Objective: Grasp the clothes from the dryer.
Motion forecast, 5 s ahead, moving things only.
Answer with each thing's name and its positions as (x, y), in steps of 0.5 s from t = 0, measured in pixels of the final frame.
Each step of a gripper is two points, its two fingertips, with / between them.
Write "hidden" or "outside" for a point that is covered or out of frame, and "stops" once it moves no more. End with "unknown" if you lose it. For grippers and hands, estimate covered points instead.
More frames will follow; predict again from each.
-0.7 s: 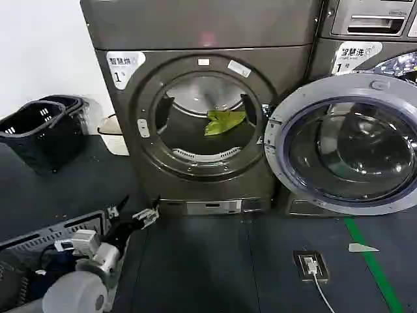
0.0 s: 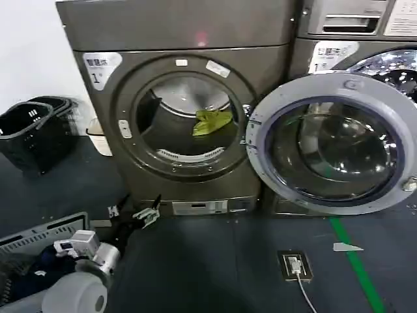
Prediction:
yellow-green cloth: (211, 121) (202, 122) (198, 123) (198, 125) (199, 129) (199, 134) (196, 141) (195, 148) (192, 156) (189, 164) (188, 174)
black two-finger gripper: (129, 194)/(160, 195) (124, 193)/(156, 194) (121, 191)/(154, 192) (121, 188)/(154, 188) (122, 185)/(155, 186) (124, 182)/(156, 185) stops

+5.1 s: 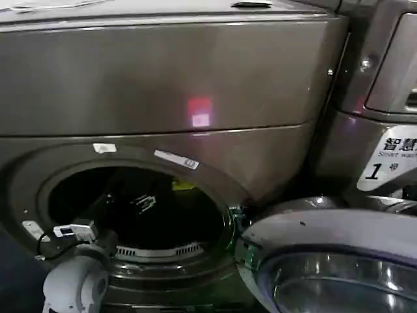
black two-finger gripper: (123, 180)/(156, 182) (123, 179)/(156, 181) (124, 176)/(155, 178) (131, 168)/(157, 170) (146, 163)/(167, 165) (158, 175)/(177, 177) (167, 183)/(179, 185) (174, 187)/(179, 188) (169, 178)/(171, 179) (166, 177)/(169, 178) (164, 176)/(167, 177)

